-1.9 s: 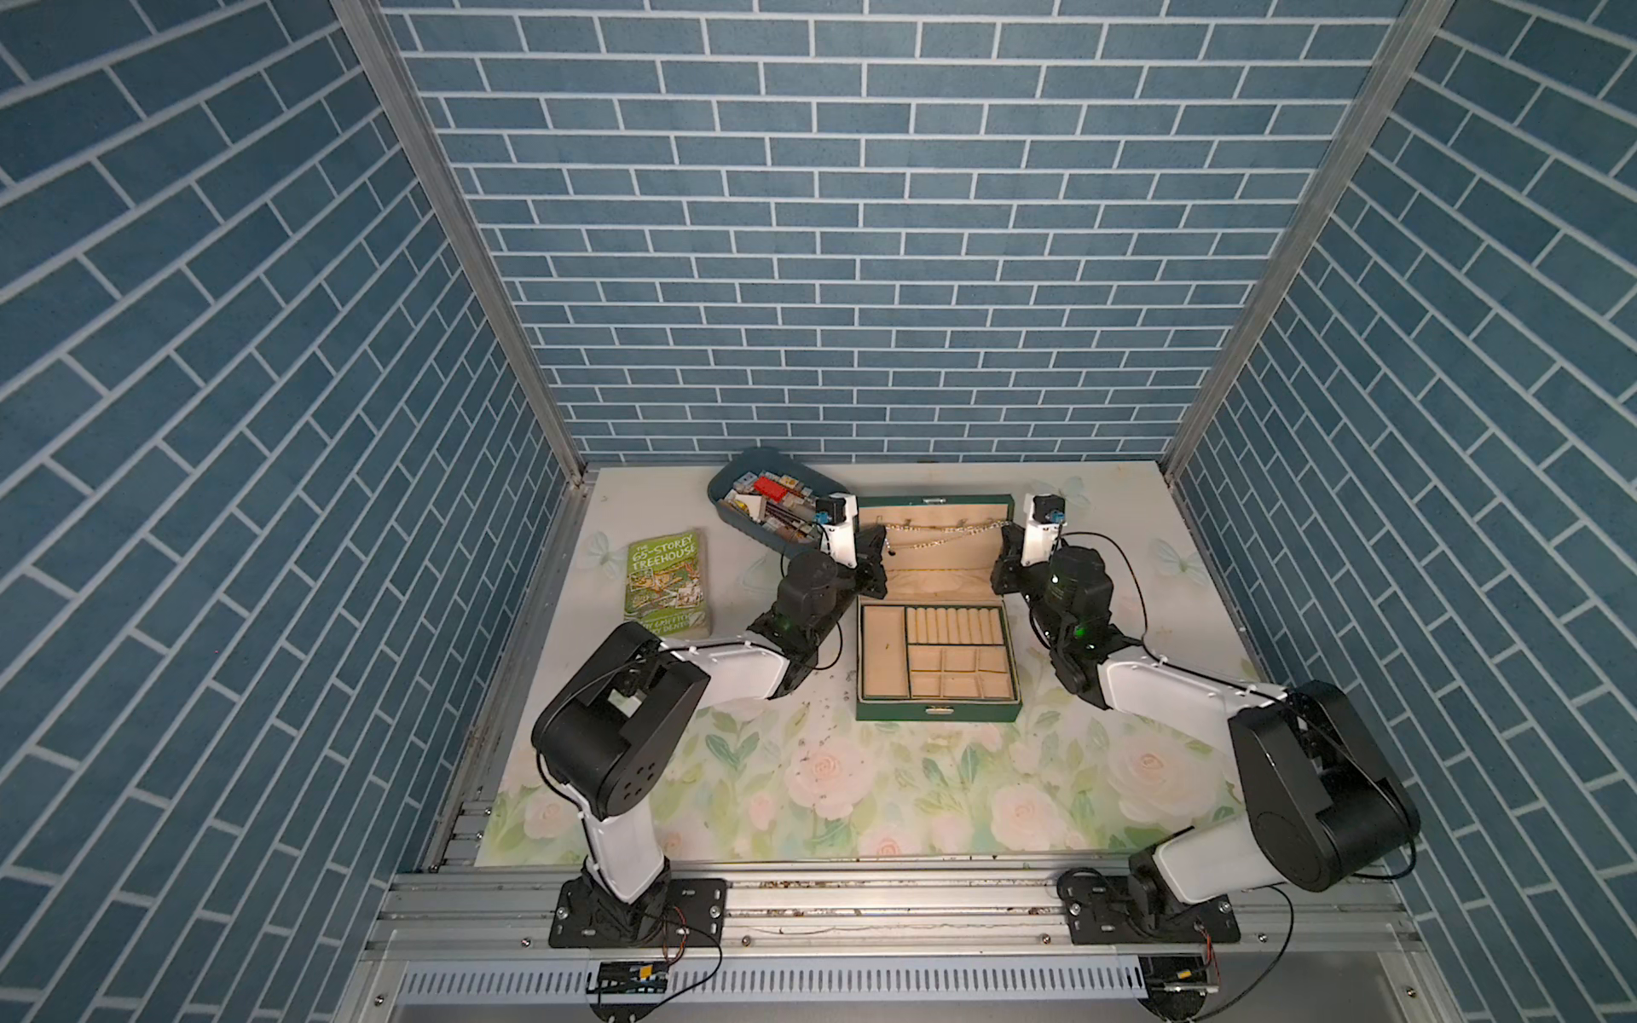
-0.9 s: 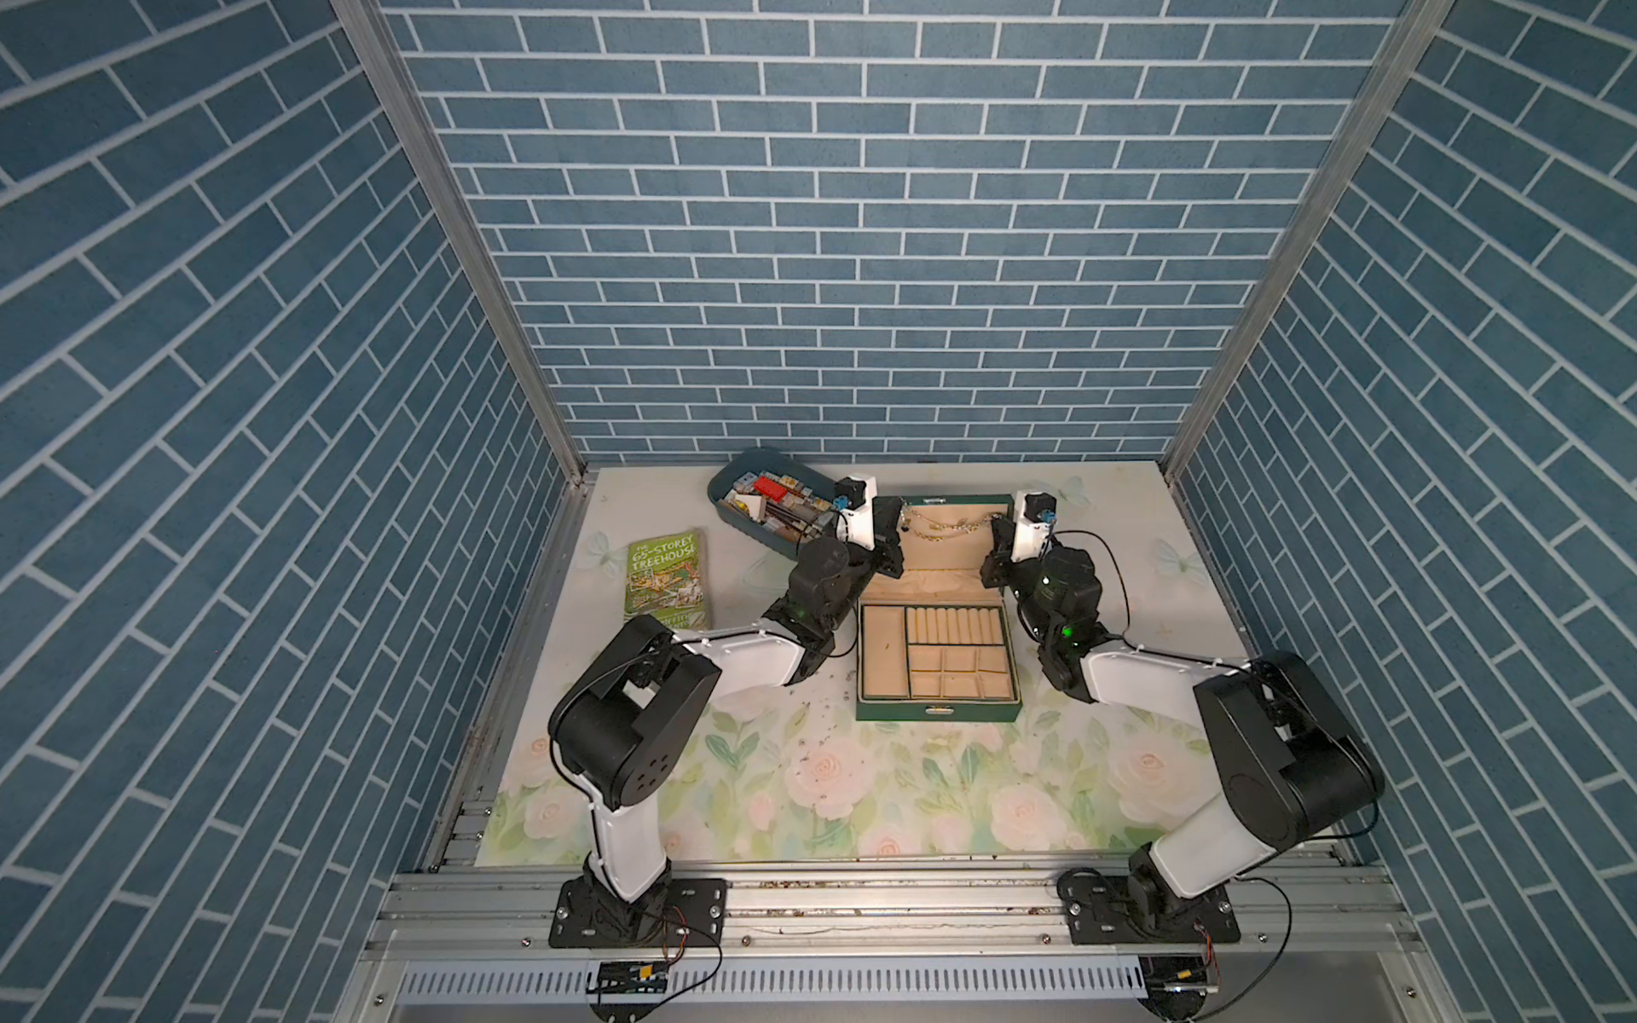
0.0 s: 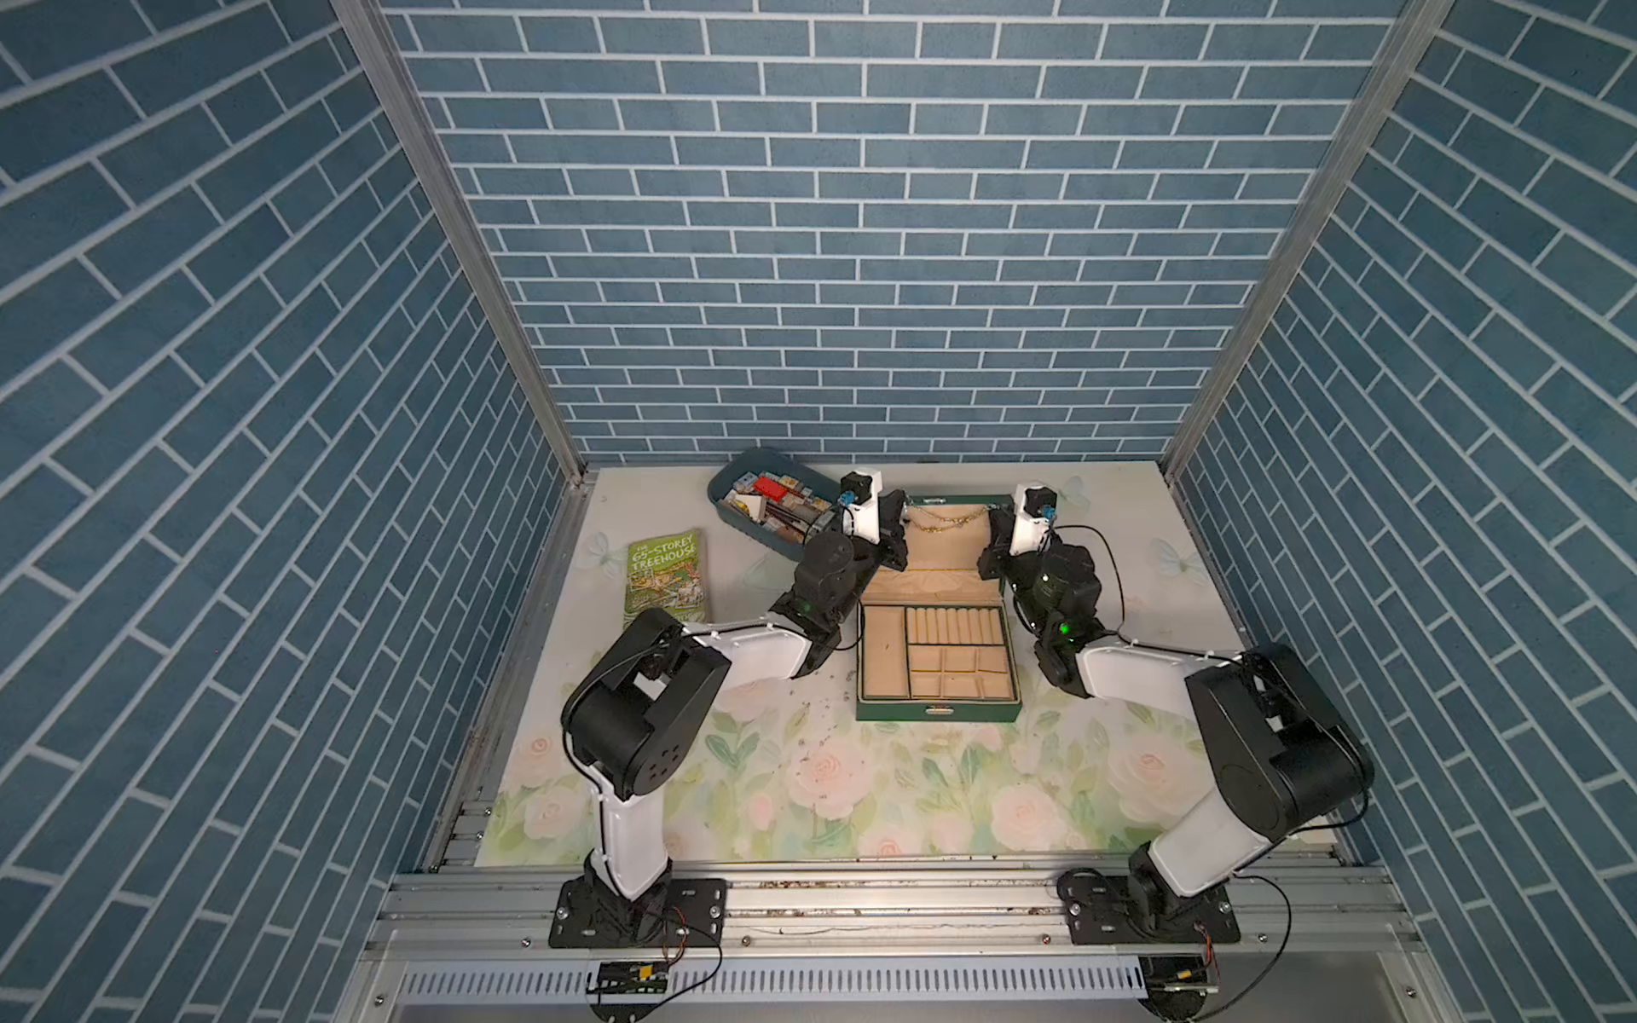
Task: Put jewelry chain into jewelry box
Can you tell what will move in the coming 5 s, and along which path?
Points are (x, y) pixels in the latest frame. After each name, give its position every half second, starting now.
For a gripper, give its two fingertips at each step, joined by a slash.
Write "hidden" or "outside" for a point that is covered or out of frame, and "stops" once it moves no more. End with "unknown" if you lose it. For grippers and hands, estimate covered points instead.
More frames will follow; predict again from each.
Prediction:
thin silver jewelry chain: (946, 522) (952, 530) (957, 538) (962, 545) (966, 549) (970, 553) (982, 568) (969, 558) (964, 563) (969, 578) (967, 578)
robot's left gripper: (900, 493)/(902, 494) (896, 490)/(899, 491) (894, 488)/(896, 488) (887, 488)/(889, 489) (857, 490)/(896, 502) (856, 507)/(908, 534) (896, 550)/(930, 585) (931, 589)/(943, 607) (947, 596)/(946, 608) (963, 611)/(957, 617) (974, 625)/(968, 629)

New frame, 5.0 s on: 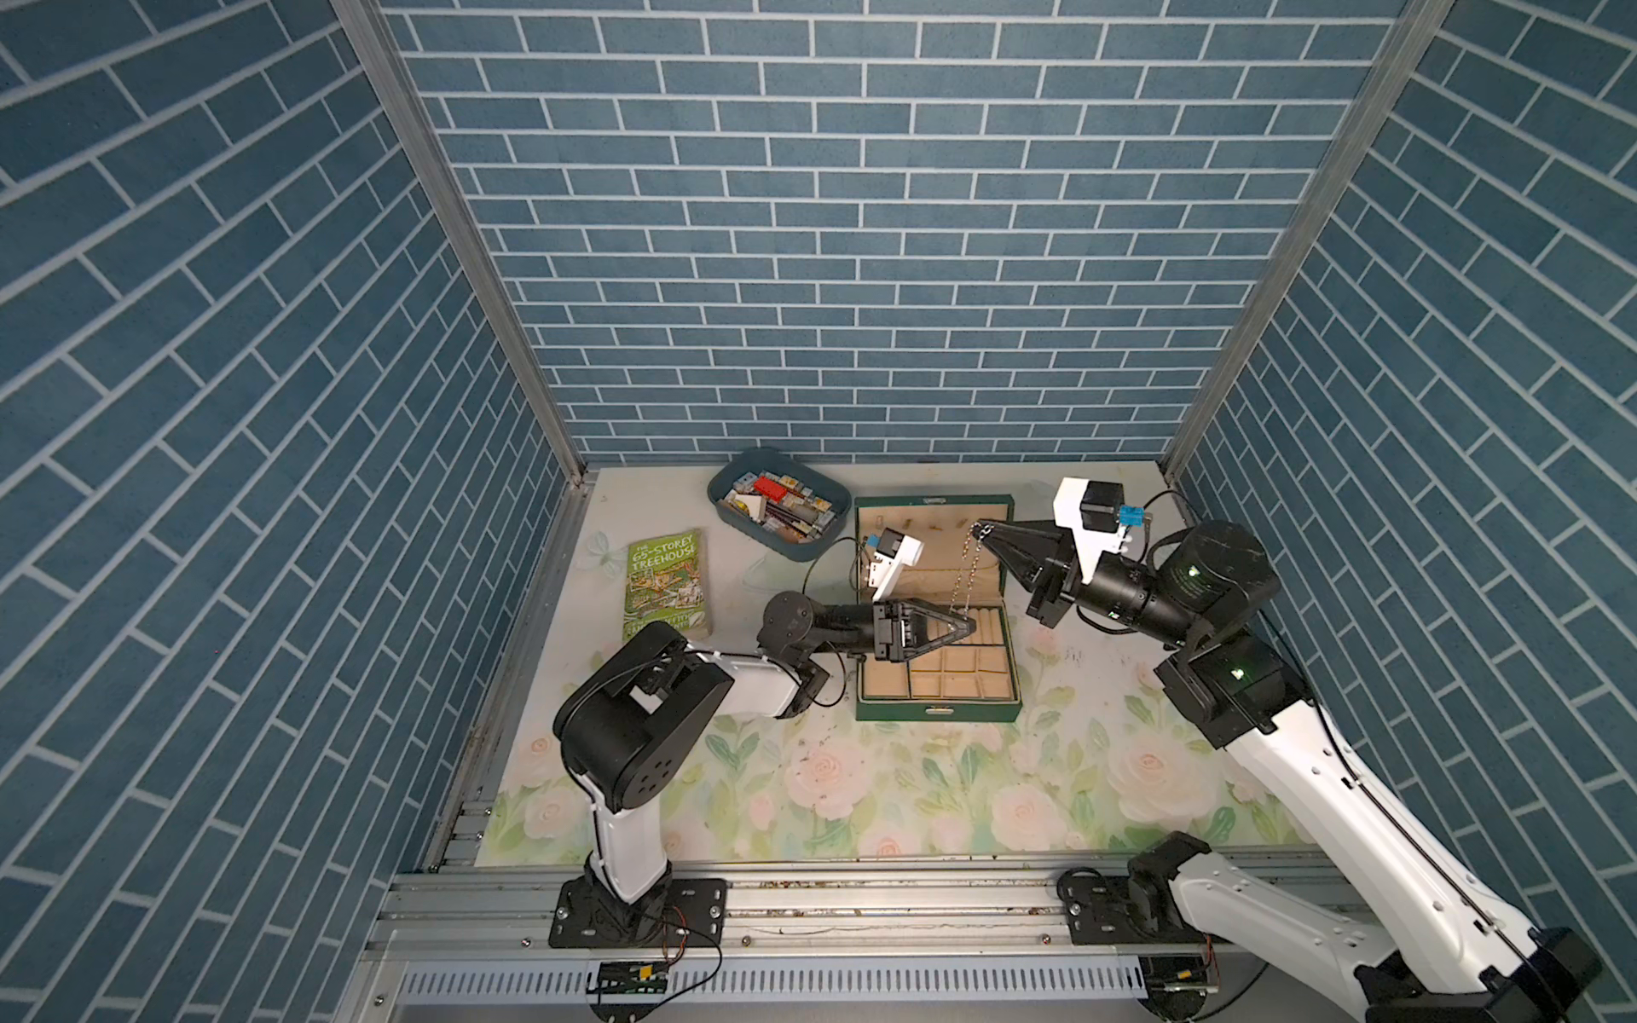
thin silver jewelry chain: (967, 578) (964, 573) (966, 573) (973, 571) (977, 570) (977, 568) (977, 568) (973, 560) (962, 544) (949, 535) (944, 529)
robot's left gripper: (974, 625)/(968, 629) (973, 624)/(968, 628) (973, 621)/(967, 626) (971, 621)/(967, 625) (968, 622)/(965, 626) (965, 625)/(963, 628) (961, 627)/(960, 629) (936, 579)/(936, 580) (912, 523)/(915, 524) (886, 512)/(888, 513) (891, 509)/(893, 510)

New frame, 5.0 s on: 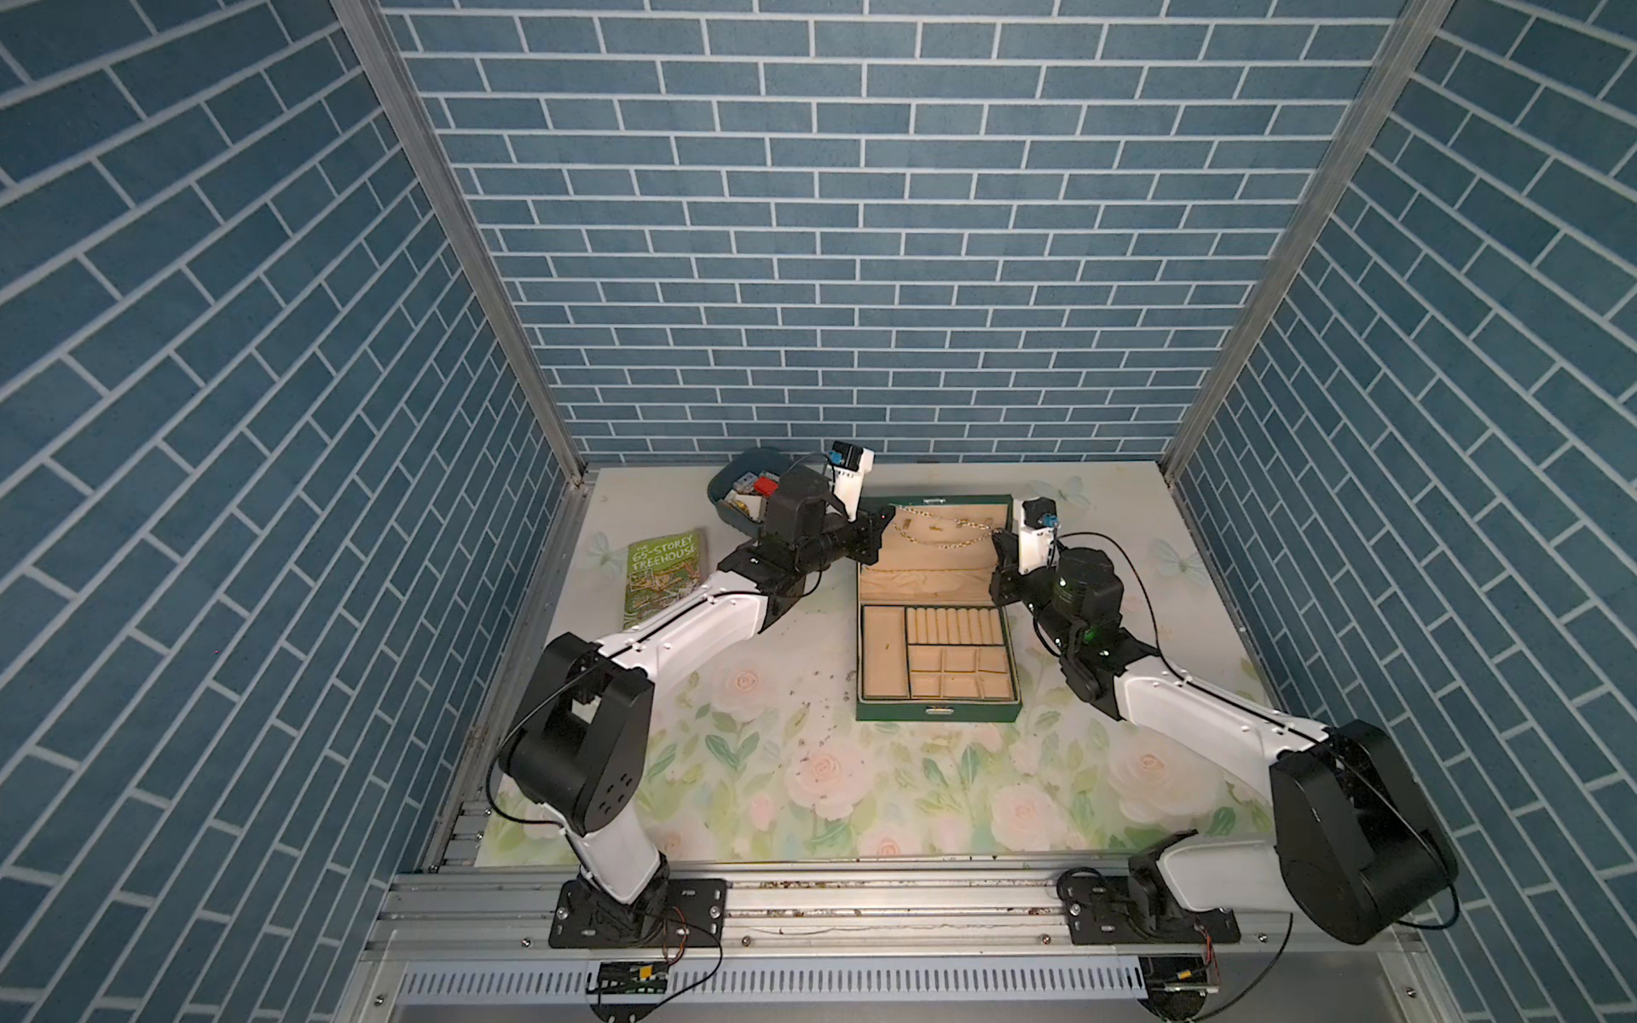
robot's left gripper: (891, 509)/(893, 510) (903, 488)/(906, 489) (909, 490)/(911, 491) (910, 478)/(913, 480) (911, 487)/(914, 488) (907, 498)/(910, 499) (908, 514)/(911, 515) (909, 504)/(911, 505) (918, 500)/(920, 502) (922, 497)/(924, 498) (924, 487)/(927, 489)

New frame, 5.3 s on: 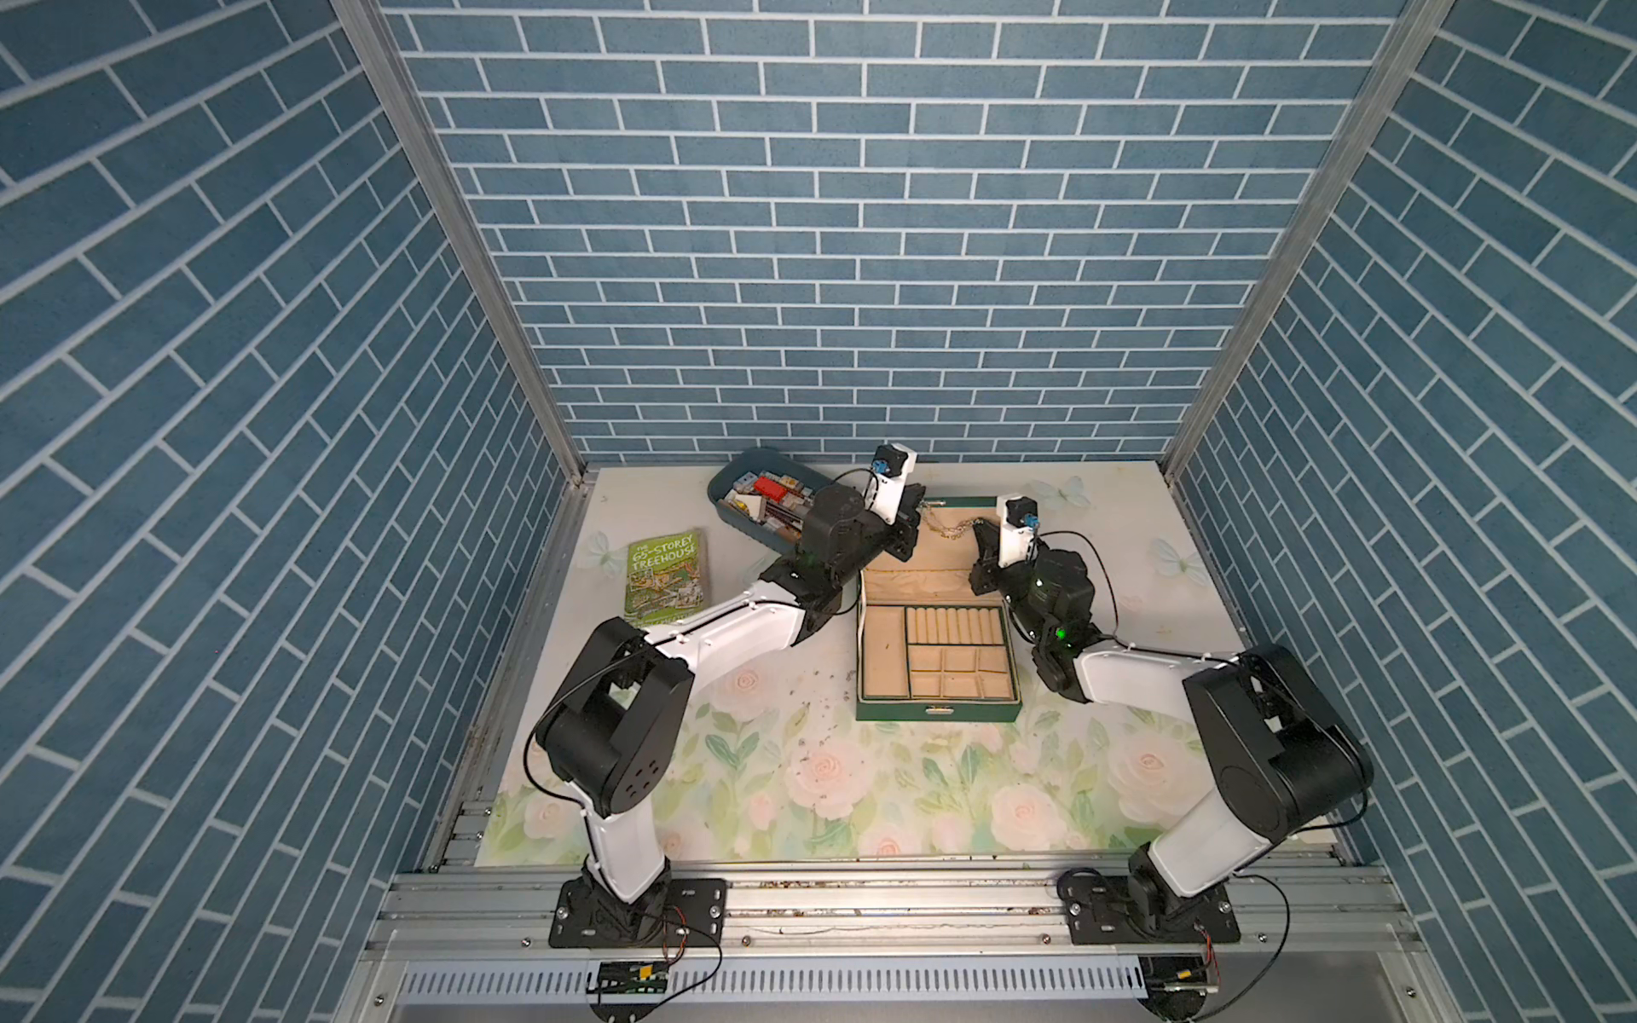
thin silver jewelry chain: (949, 524) (941, 519) (939, 522) (934, 515) (930, 509) (925, 505) (922, 512) stops
robot's left gripper: (920, 487)/(922, 489) (899, 478)/(902, 480) (905, 487)/(908, 488) (890, 470)/(894, 471) (886, 483)/(888, 484) (883, 482)/(886, 483) stops

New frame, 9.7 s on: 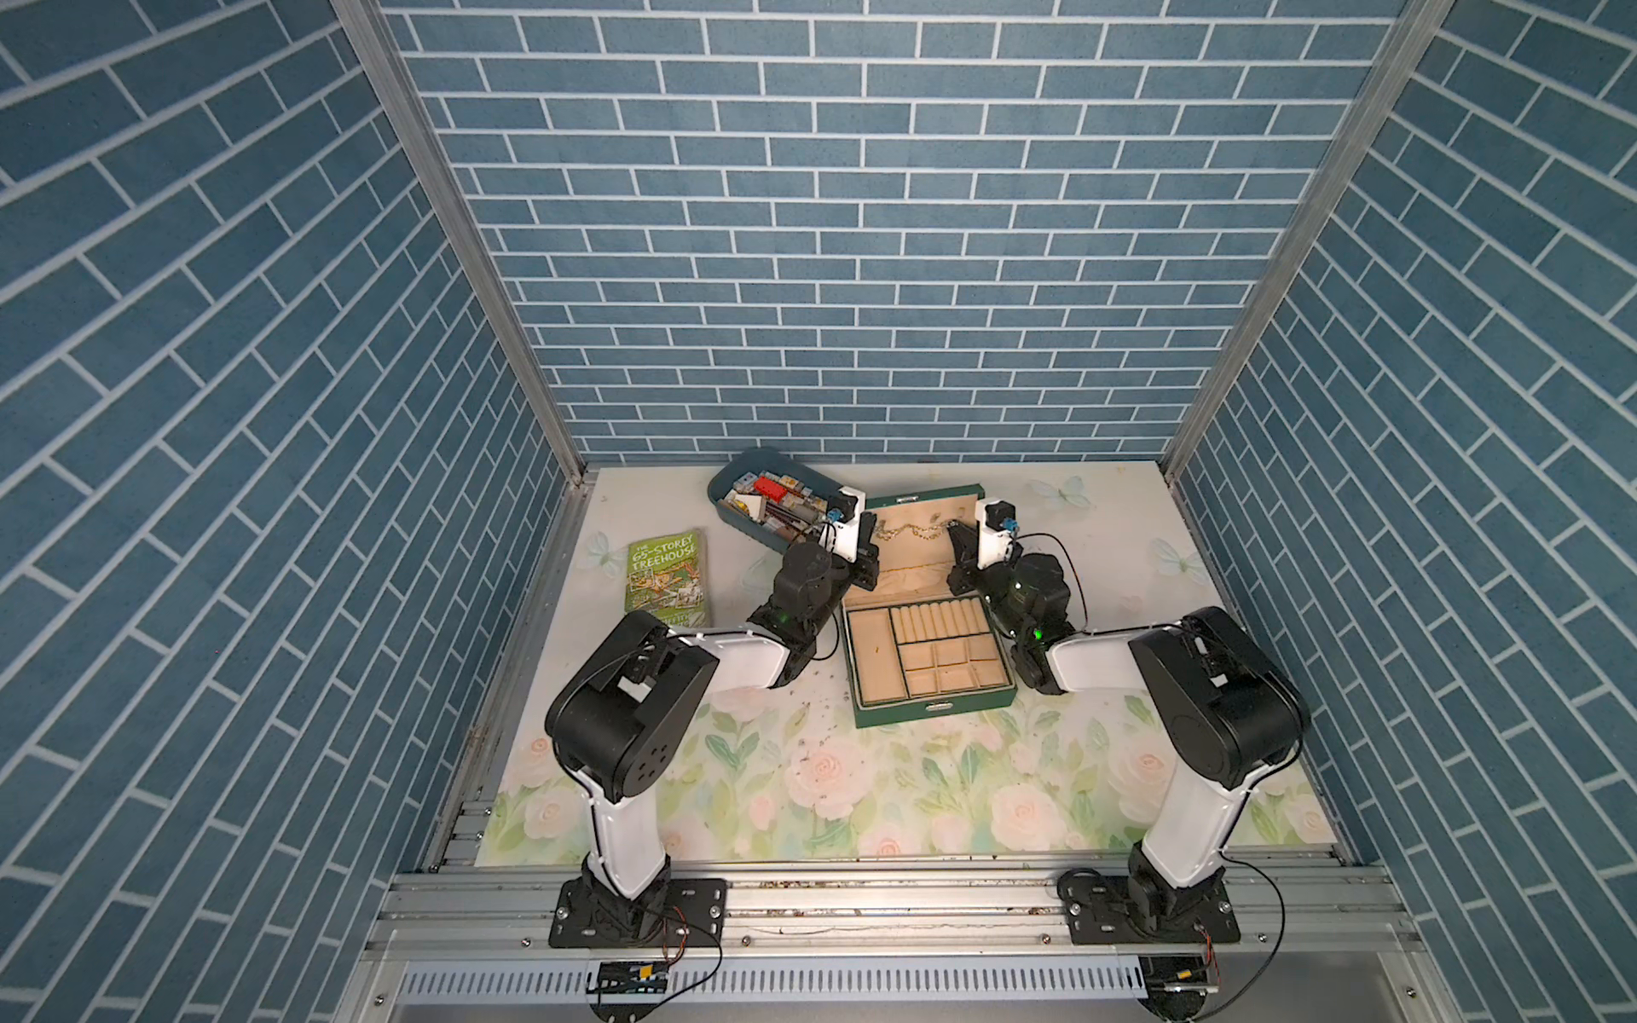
robot's left gripper: (870, 516)/(873, 517) (873, 528)/(876, 529) (877, 536)/(879, 537) (879, 534)/(882, 536) (886, 532)/(889, 534) (899, 548)/(907, 552) (902, 561)/(914, 567) (873, 465)/(911, 476) stops
robot's right gripper: (949, 525)/(950, 525) (942, 529)/(943, 529) (941, 536)/(942, 535) (936, 546)/(948, 543) (940, 551)/(958, 547) (951, 555)/(974, 551) (953, 557)/(976, 553) (937, 549)/(958, 540) (926, 534)/(931, 531) (918, 537)/(925, 532) (915, 527)/(921, 522)

